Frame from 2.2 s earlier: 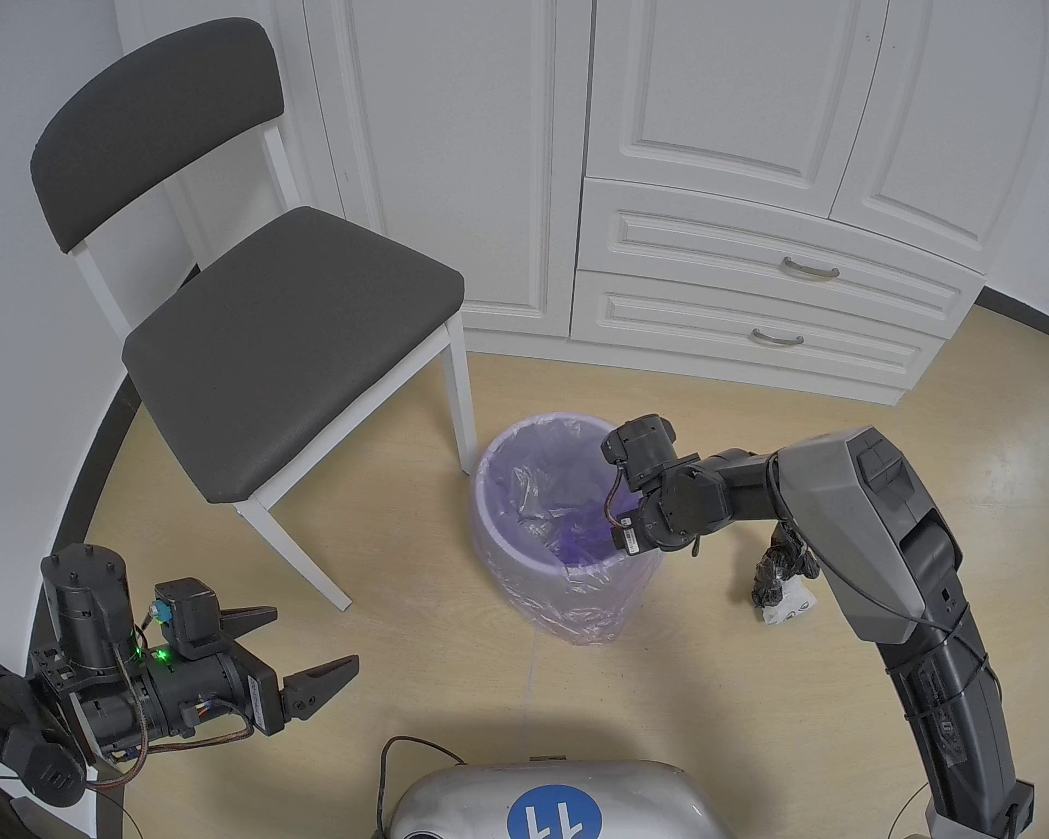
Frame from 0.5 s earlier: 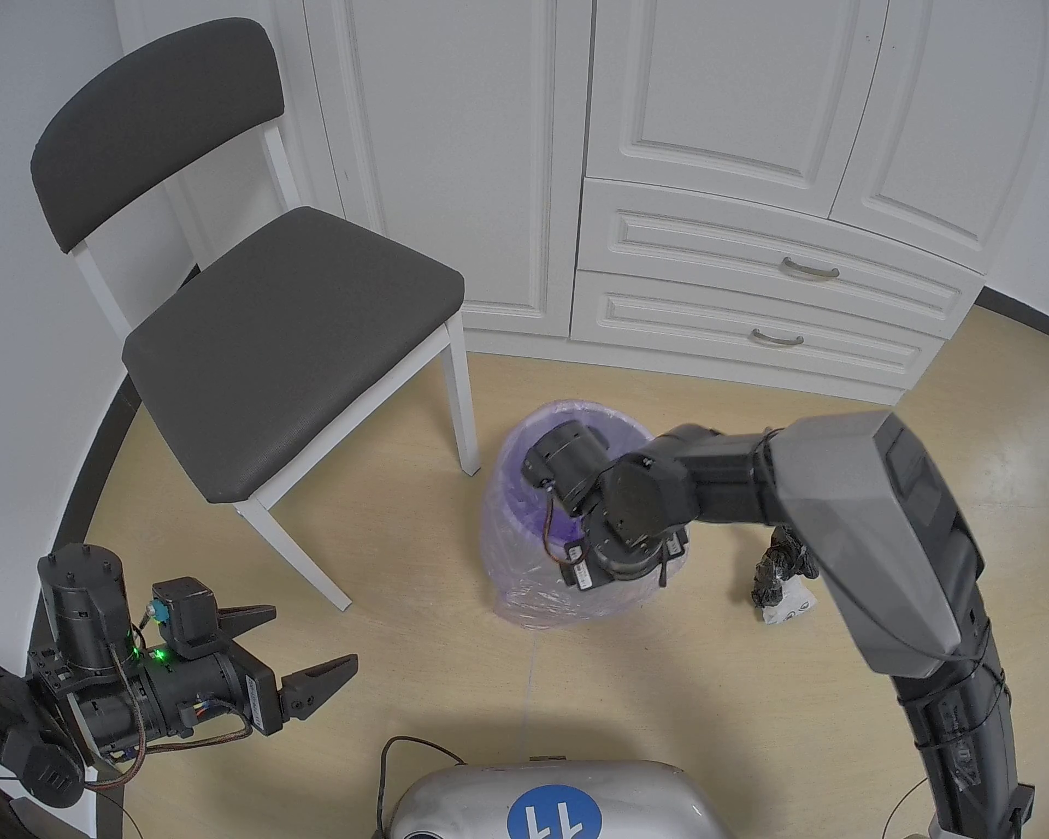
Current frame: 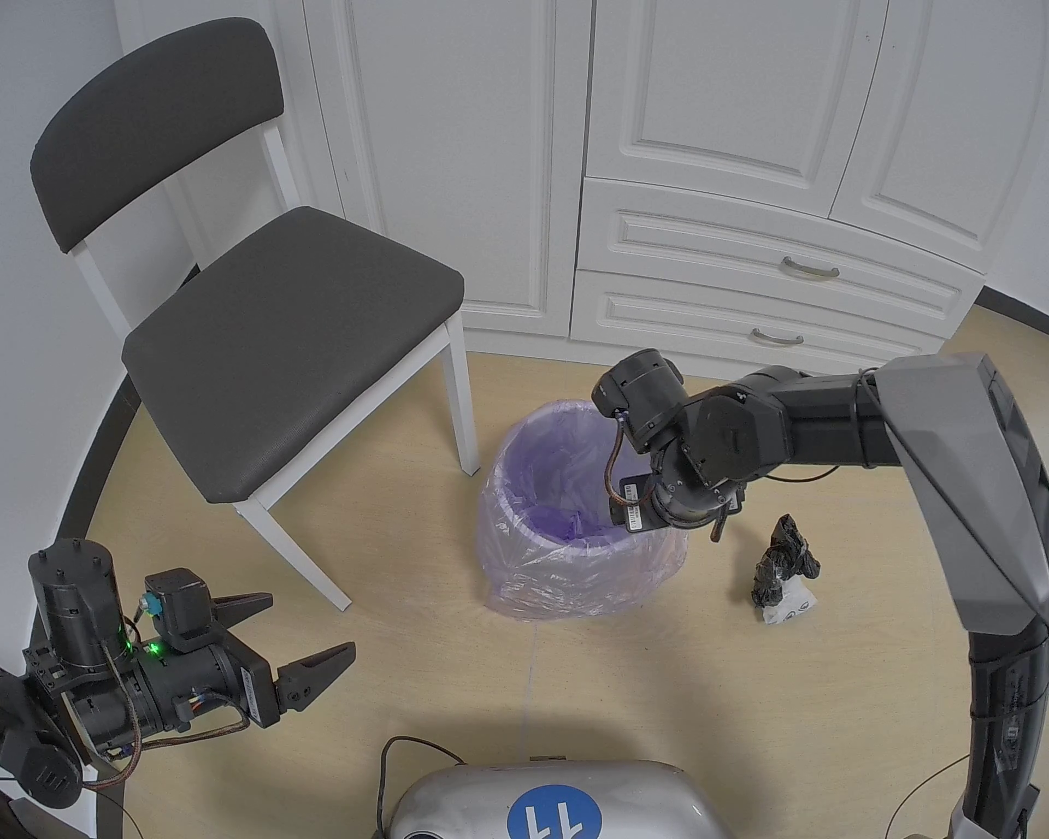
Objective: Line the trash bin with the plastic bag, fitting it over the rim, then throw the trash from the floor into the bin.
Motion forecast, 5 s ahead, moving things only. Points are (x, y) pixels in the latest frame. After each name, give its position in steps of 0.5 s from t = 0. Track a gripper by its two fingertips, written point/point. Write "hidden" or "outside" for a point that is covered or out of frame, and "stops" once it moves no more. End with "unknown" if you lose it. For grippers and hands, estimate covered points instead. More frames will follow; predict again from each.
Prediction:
crumpled black wrapper with white label: (785, 572) (785, 572) (785, 572) (785, 572) (785, 572) (785, 572) (788, 569) (796, 558) (811, 522) (836, 454) (808, 418)
robot's left gripper: (270, 600)/(350, 647) (256, 572)/(337, 622) (207, 512)/(296, 575) (169, 470)/(257, 536) (165, 467)/(253, 533) (156, 461)/(245, 523) (144, 455)/(233, 517) (144, 456)/(233, 519) (137, 449)/(225, 512) (122, 438)/(211, 508) (104, 425)/(192, 495)
robot's right gripper: (626, 517)/(711, 501) (676, 458)/(755, 456) (790, 470)/(851, 462) (775, 516)/(832, 507) (767, 552)/(820, 548) (765, 544)/(816, 545) (777, 553)/(805, 556) (791, 556)/(794, 556) (812, 525)/(816, 525) (834, 453)/(838, 451) (800, 421)/(804, 418)

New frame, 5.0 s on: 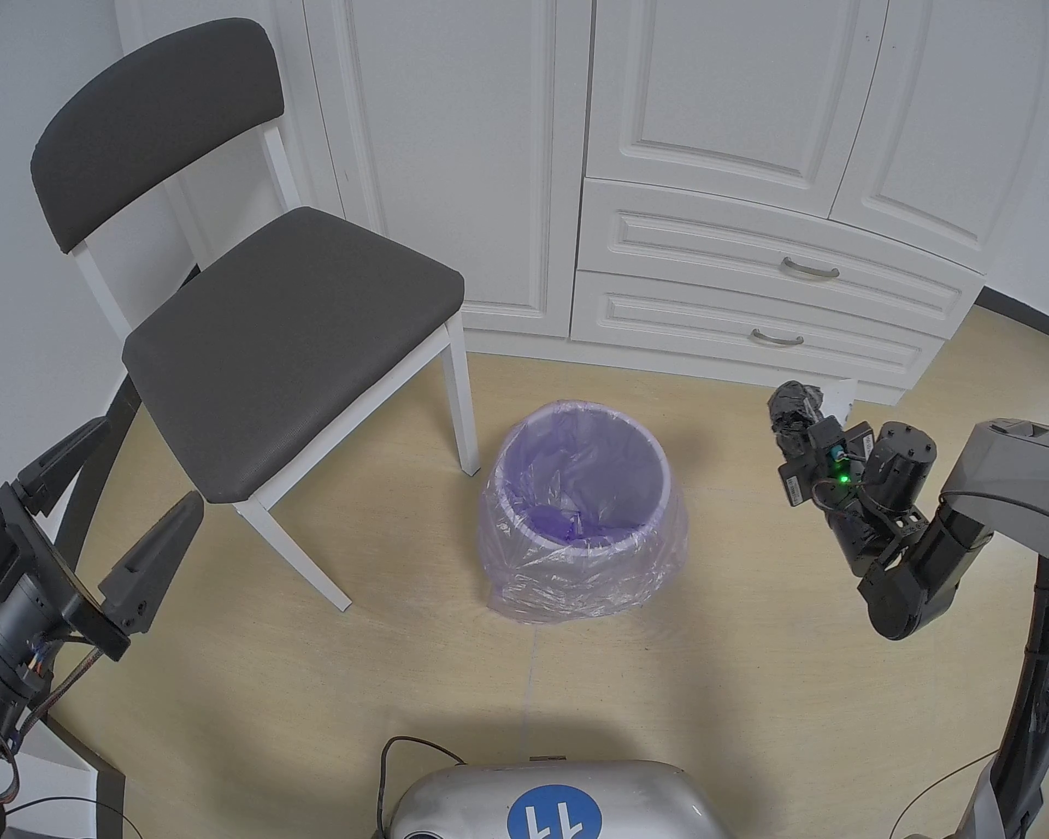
crumpled black wrapper with white label: (808, 418) (720, 434) (647, 445) (593, 447) (577, 448) (582, 471) (587, 476) (591, 474) (587, 491) (568, 490) (564, 488)
robot's left gripper: (104, 425)/(192, 495) (90, 414)/(175, 483) (79, 405)/(162, 474) (75, 404)/(157, 473) (75, 405)/(157, 475) (78, 409)/(161, 481) stops
robot's right gripper: (800, 421)/(804, 418) (710, 435)/(715, 433) (636, 414)/(642, 412) (603, 442)/(607, 443) (587, 430)/(591, 433) (593, 461)/(596, 463) (592, 481)/(595, 483) (602, 461)/(606, 463) (595, 484)/(599, 485) (571, 474)/(622, 500) (576, 447)/(635, 477)

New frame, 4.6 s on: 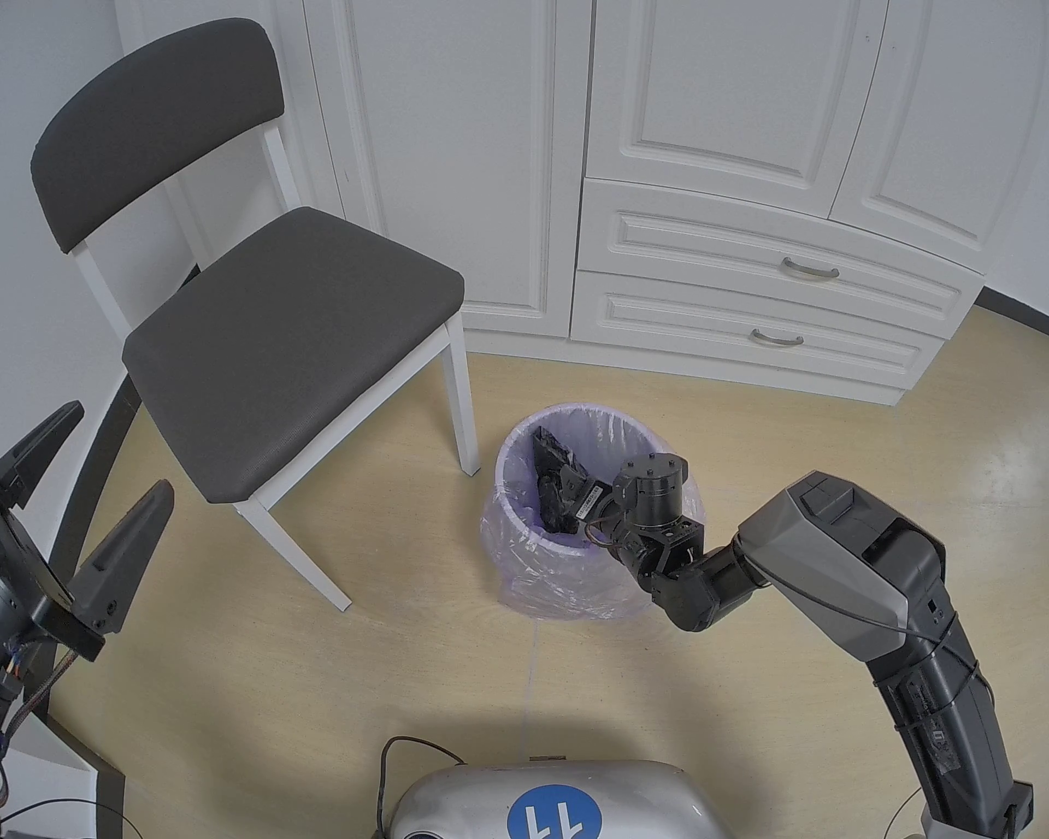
robot's left gripper: (77, 409)/(161, 484) (81, 413)/(165, 489) (120, 472)/(209, 542) (132, 469)/(215, 499) (120, 463)/(197, 473) (91, 456)/(164, 462) (45, 441)/(113, 447) (1, 472)/(60, 484) outside/(5, 549) outside outside
robot's right gripper: (568, 470)/(627, 498) (578, 444)/(641, 472) (634, 477)/(711, 463) (742, 444)/(823, 421) (834, 484)/(914, 472) (958, 465)/(1029, 475) outside outside outside (1017, 672)/outside (981, 710)/(1037, 669)

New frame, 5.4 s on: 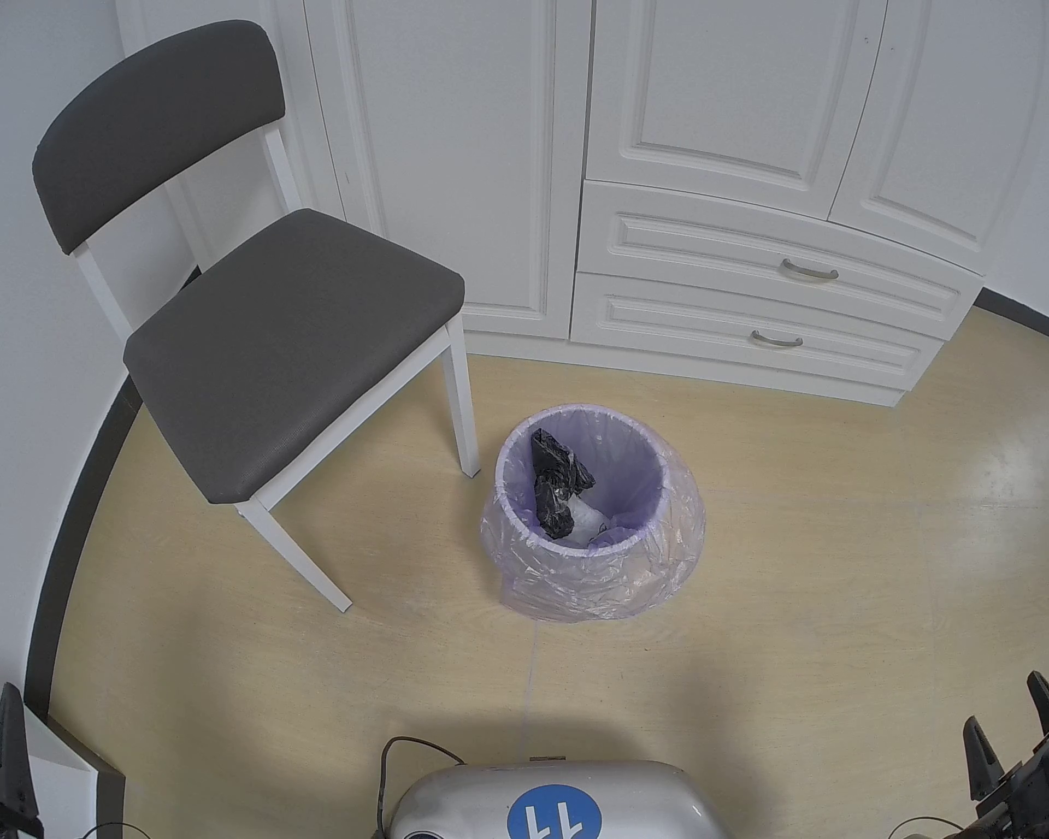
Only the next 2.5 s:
robot's left gripper: outside/(9, 683) outside/(57, 703) (32, 693)/(100, 723) (37, 696)/(110, 732) (43, 702)/(117, 738) (43, 702)/(117, 738)

